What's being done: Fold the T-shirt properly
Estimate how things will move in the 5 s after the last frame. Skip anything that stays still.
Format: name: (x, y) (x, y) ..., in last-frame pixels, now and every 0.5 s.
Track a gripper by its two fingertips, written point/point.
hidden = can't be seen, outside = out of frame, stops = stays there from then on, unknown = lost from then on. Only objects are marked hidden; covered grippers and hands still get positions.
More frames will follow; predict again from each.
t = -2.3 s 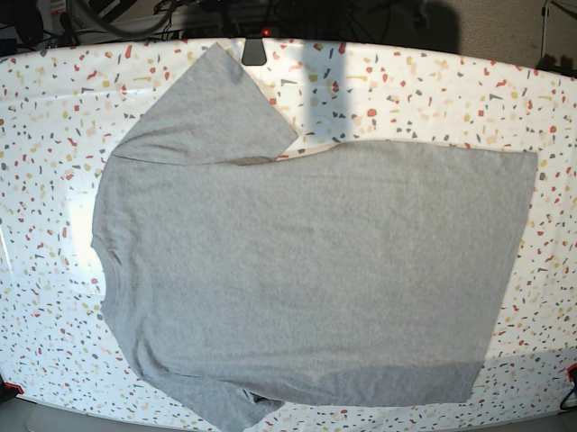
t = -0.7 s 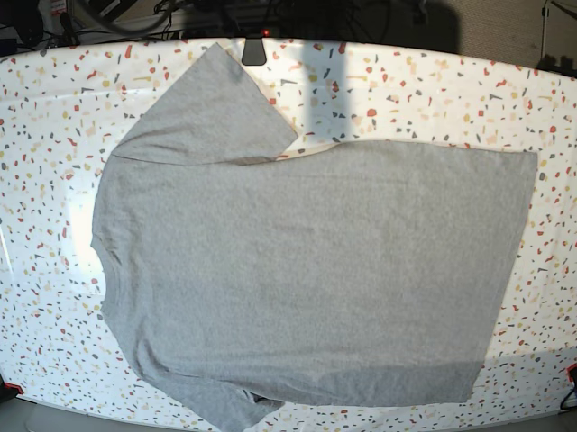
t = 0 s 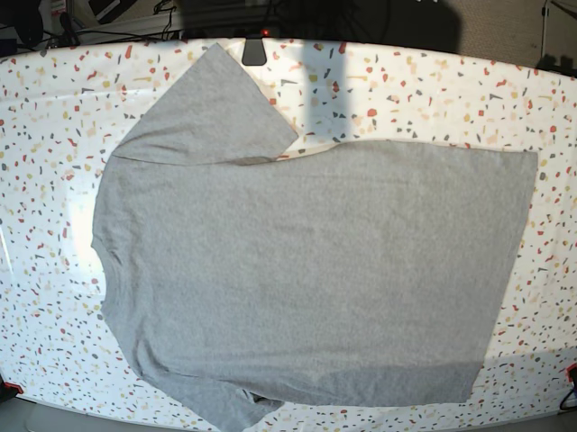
robot's left gripper: outside outside (448, 43)/(432, 34) (478, 113)/(462, 96) (513, 164)/(502, 144) (515, 162)/(510, 142) (516, 166)/(511, 148) (505, 146)/(505, 144) stops
robot's right gripper: outside outside (129, 49)/(119, 53) (114, 80)/(107, 87) (113, 104)/(98, 118) (108, 113)/(93, 127) (105, 114)/(89, 127) (104, 116)/(88, 129) (114, 95)/(94, 124) (156, 81)/(143, 111) (172, 107)/(161, 136)

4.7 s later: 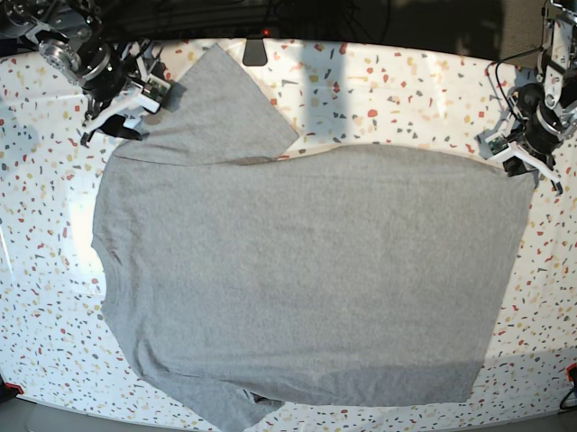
grey T-shirt: (296, 256) (296, 257) (296, 257) (297, 247) (299, 225) (298, 226) (294, 247) (299, 257) (299, 259) stops
robot's left gripper: (504, 147)/(503, 146) (504, 147)/(504, 146) (501, 148)/(501, 146) (495, 130)/(494, 129) (503, 89)/(502, 88) (528, 132)/(527, 131) (540, 178)/(539, 177) (536, 197)/(535, 196) (527, 218)/(526, 217) (557, 223)/(541, 214) (547, 207)/(532, 193)
robot's right gripper: (163, 90)/(152, 119) (176, 108)/(167, 136) (168, 117)/(168, 118) (148, 123)/(148, 124) (155, 70)/(155, 71) (137, 129)/(136, 130) (153, 179)/(152, 180) (150, 216)/(149, 217) (142, 236)/(141, 237) (153, 240)/(140, 251) (130, 224)/(117, 238)

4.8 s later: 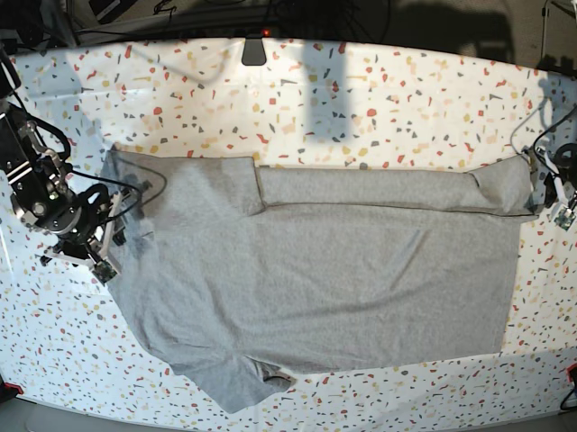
grey T-shirt: (299, 262) (299, 262) (299, 263) (299, 263) (299, 263) (299, 263) (299, 263) (299, 263) (298, 244) (299, 218) (303, 191)
robot's left gripper: (564, 214)/(549, 203) (518, 172)/(506, 155) (515, 162)/(514, 159) (511, 162)/(510, 160) (511, 163)/(510, 162) (512, 166)/(511, 164) (512, 166)/(511, 164) (512, 166)/(511, 164) (514, 154)/(513, 153) (523, 122)/(521, 121) (532, 99)/(531, 98)
robot's right gripper: (136, 242)/(122, 254) (136, 191)/(125, 206) (135, 189)/(123, 204) (128, 158)/(117, 174) (119, 140)/(110, 156) (128, 139)/(120, 155) (122, 156)/(113, 172) (120, 152)/(119, 154) (88, 131)/(88, 132) (104, 84)/(104, 85) (116, 53)/(115, 55)

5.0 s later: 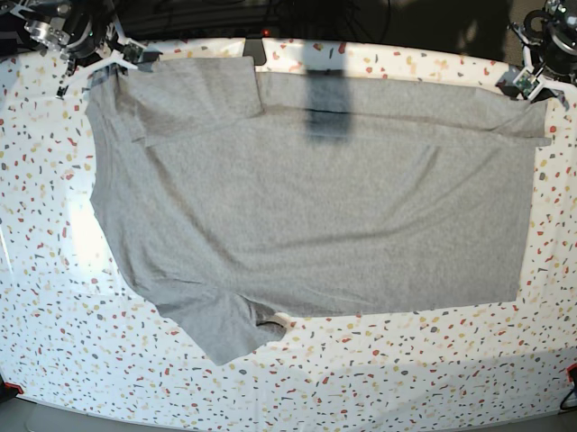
robot's left gripper: (532, 99)/(531, 98) (536, 101)/(527, 92) (544, 120)/(531, 106) (556, 200)/(540, 189) (575, 238)/(562, 235) (547, 282)/(533, 284) (532, 294)/(517, 296) (520, 271)/(506, 272) (505, 274)/(504, 274) (517, 281)/(516, 281) (506, 273)/(505, 273)
robot's right gripper: (116, 53)/(115, 55) (109, 45)/(105, 55) (108, 90)/(99, 107) (114, 168)/(98, 178) (136, 240)/(120, 244) (151, 275)/(137, 278) (153, 262)/(139, 265) (144, 256)/(130, 260) (144, 258)/(130, 261) (156, 279)/(126, 286) (166, 324)/(135, 332)

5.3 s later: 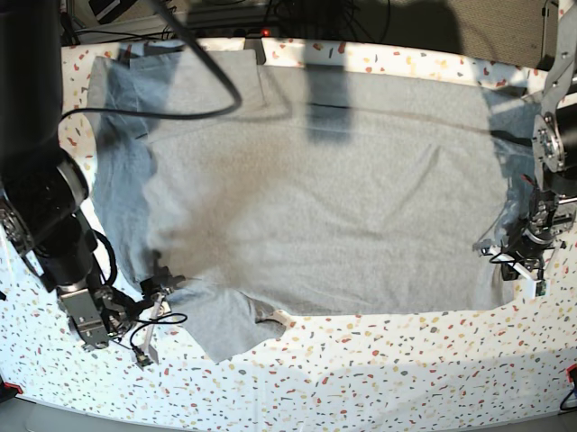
grey T-shirt: (307, 188) (307, 188) (307, 188) (307, 189) (310, 196) (314, 193) (318, 188) (318, 165) (313, 150) stops
robot's left gripper: (506, 273)/(505, 273) (506, 274)/(505, 274) (506, 274)/(505, 274) (514, 281)/(513, 281) (512, 296)/(511, 296) (514, 294)/(513, 294) (517, 267)/(517, 267) (546, 270)/(545, 270) (558, 219)/(557, 219) (554, 192)/(553, 192) (565, 192)/(543, 187)
robot's right gripper: (171, 301)/(142, 315) (167, 272)/(142, 283) (157, 276)/(155, 276) (170, 281)/(169, 282) (163, 311)/(161, 312) (171, 279)/(169, 280) (164, 247)/(162, 248) (129, 215)/(127, 216) (123, 176)/(121, 177) (123, 174)/(121, 176) (142, 204)/(118, 213)

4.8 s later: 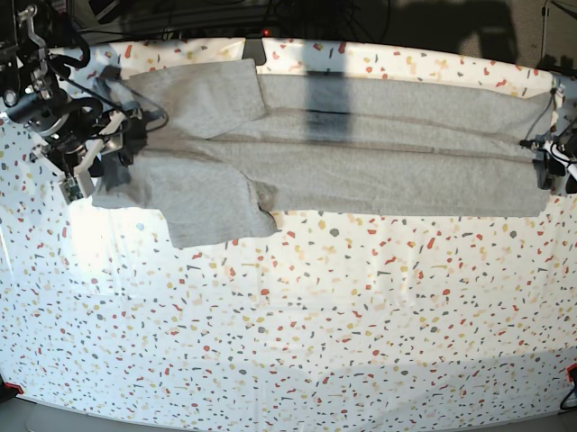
robot's left gripper: (565, 189)/(543, 184) (551, 195)/(529, 191) (540, 192)/(518, 187) (541, 192)/(518, 188) (541, 192)/(518, 188) (541, 192)/(519, 188) (541, 192)/(518, 188) (541, 192)/(518, 188) (559, 193)/(536, 190) outside/(566, 180) (574, 153)/(562, 160)
robot's right gripper: (137, 172)/(112, 183) (153, 257)/(128, 266) (184, 263)/(162, 268) (207, 246)/(197, 249) (212, 244)/(211, 245) (236, 191)/(235, 192) (283, 119)/(282, 121) (314, 105)/(296, 131) (278, 132)/(254, 160) (247, 153)/(222, 180) (247, 153)/(222, 180)

